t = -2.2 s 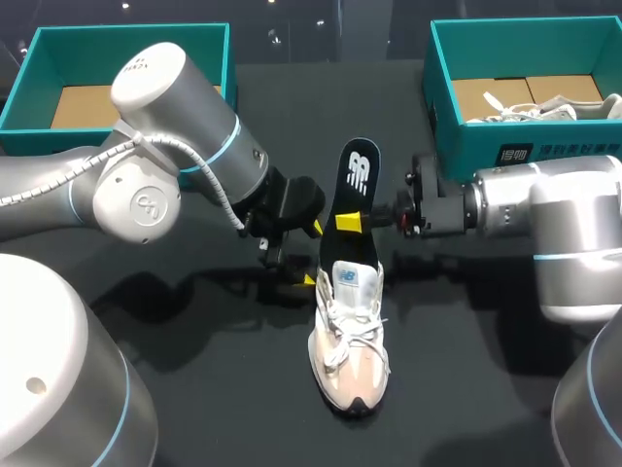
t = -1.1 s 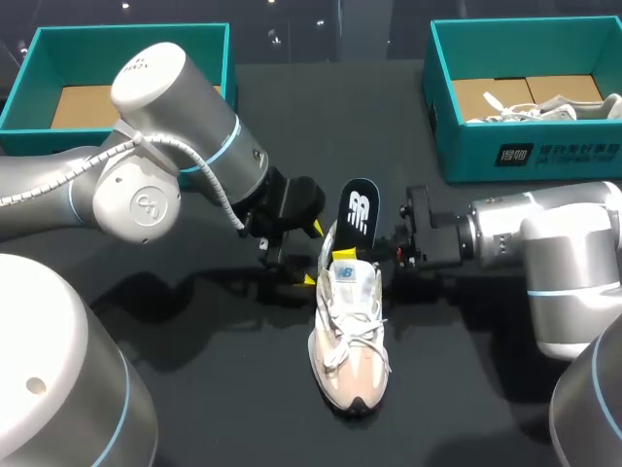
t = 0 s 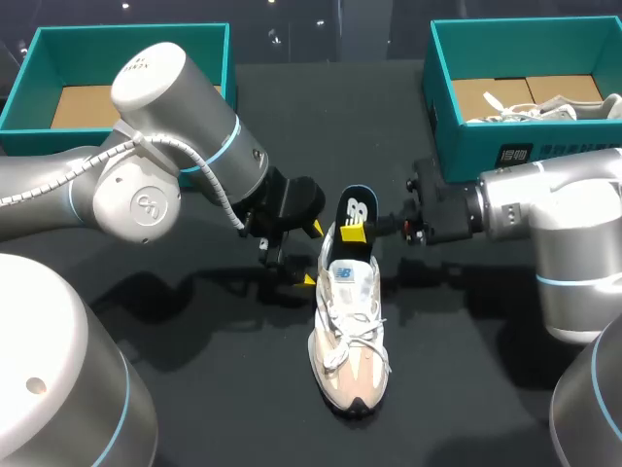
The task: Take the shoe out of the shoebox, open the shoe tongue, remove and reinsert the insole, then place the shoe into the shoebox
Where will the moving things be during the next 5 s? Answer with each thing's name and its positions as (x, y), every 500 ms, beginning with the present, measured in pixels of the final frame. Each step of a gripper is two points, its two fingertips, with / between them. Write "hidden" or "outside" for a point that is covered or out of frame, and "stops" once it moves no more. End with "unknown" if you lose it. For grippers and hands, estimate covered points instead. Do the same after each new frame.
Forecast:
black insole: (353, 275) (352, 299) (351, 299) (351, 299) (350, 314) stops
robot's left gripper: (317, 241)/(310, 284) (317, 241)/(310, 284) (317, 241)/(310, 284) (317, 241)/(310, 284) (317, 241)/(310, 284) (317, 241)/(310, 284) (317, 241)/(310, 284) (317, 241)/(310, 284) (317, 240)/(311, 283) (307, 234)/(295, 276) (267, 207)/(247, 247)
robot's right gripper: (340, 235)/(341, 234) (338, 262)/(339, 261) (340, 245)/(341, 240) (342, 232)/(342, 231) (339, 257)/(340, 256) (341, 248)/(344, 244) (347, 239)/(348, 238) (340, 250)/(341, 249) (354, 244)/(360, 239) (384, 244)/(391, 241) (416, 235)/(427, 235)

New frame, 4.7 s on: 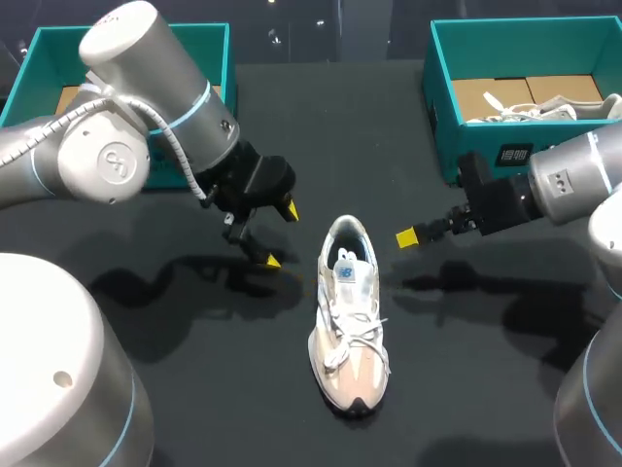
robot's left gripper: (292, 225)/(278, 267) (250, 189)/(227, 228) (214, 159)/(186, 197) (212, 156)/(179, 192) (192, 138)/(151, 170) stops
robot's right gripper: (397, 242)/(405, 240) (425, 228)/(437, 228) (429, 214)/(429, 214) (410, 217)/(410, 217) (372, 226)/(372, 226) (360, 235)/(360, 235) (341, 235)/(341, 235) (343, 253)/(343, 253) (347, 267)/(347, 267) (360, 266)/(360, 266) (354, 283)/(354, 283)

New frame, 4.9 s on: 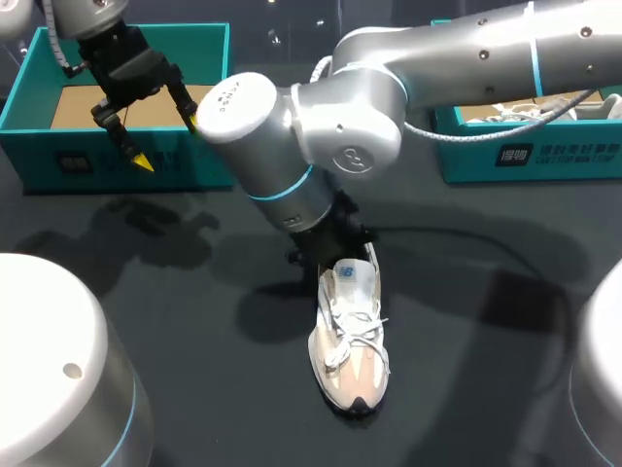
robot's right gripper: (355, 284)/(355, 284) (345, 260)/(345, 260) (349, 275)/(349, 275) (352, 269)/(352, 269) (347, 275)/(355, 274) (332, 281)/(361, 277) (320, 285)/(373, 277) (323, 280)/(370, 272) (322, 269)/(370, 261) (319, 279)/(372, 271) (320, 277)/(374, 268)

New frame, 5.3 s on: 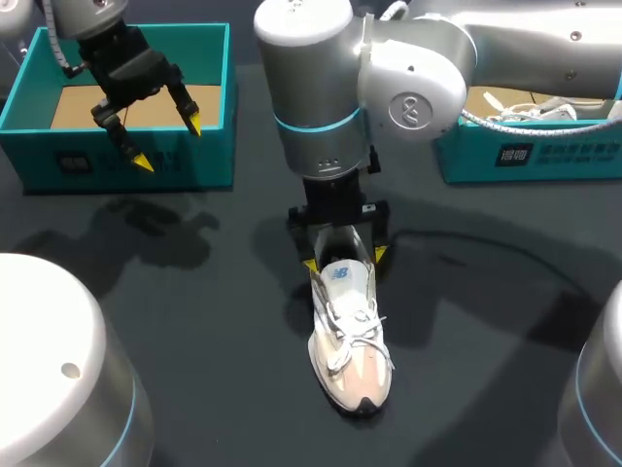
robot's right gripper: (317, 269)/(371, 259) (322, 281)/(372, 273) (347, 307)/(368, 305) (343, 293)/(358, 290) (342, 287)/(354, 285) (333, 271)/(353, 263) (321, 250)/(355, 211) (324, 248)/(336, 199) (315, 237)/(315, 187) (331, 245)/(325, 197) (336, 249)/(329, 209)

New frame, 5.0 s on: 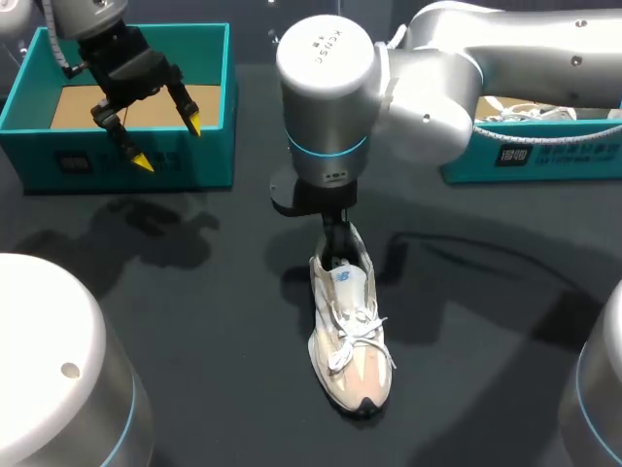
white and beige sneaker: (350, 317) (350, 317) (341, 313) (354, 294) (399, 233) (436, 182) (442, 166) (477, 111) (509, 66) (534, 40) (563, 34)
robot's right gripper: (336, 249)/(329, 209) (335, 250)/(329, 221) (333, 243)/(331, 235) (347, 219)/(345, 212) (385, 138)/(383, 131) (411, 108)/(408, 101) (414, 101)/(412, 94) (446, 44)/(443, 37) (487, 8)/(484, 2) outside outside

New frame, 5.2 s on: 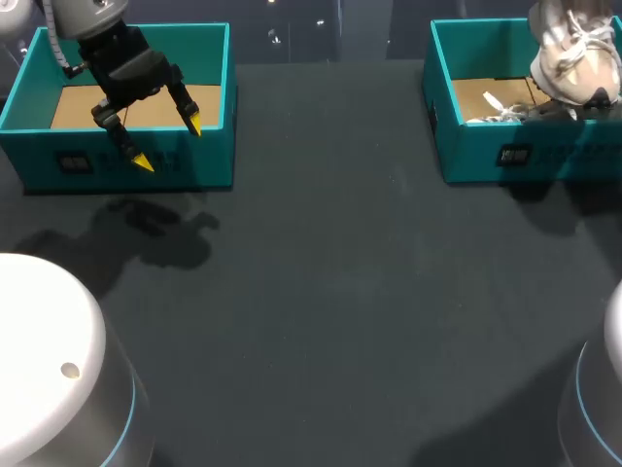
white and beige sneaker: (575, 32) (596, 29) (579, 28) (571, 24) (565, 11) (556, 5) (549, 21) (543, 37) (537, 52) (532, 64) (527, 73)
robot's right gripper: outside outside outside outside outside outside outside (620, 32)/outside (612, 43)/(619, 40) (600, 46)/(607, 43) (594, 60)/(600, 58)

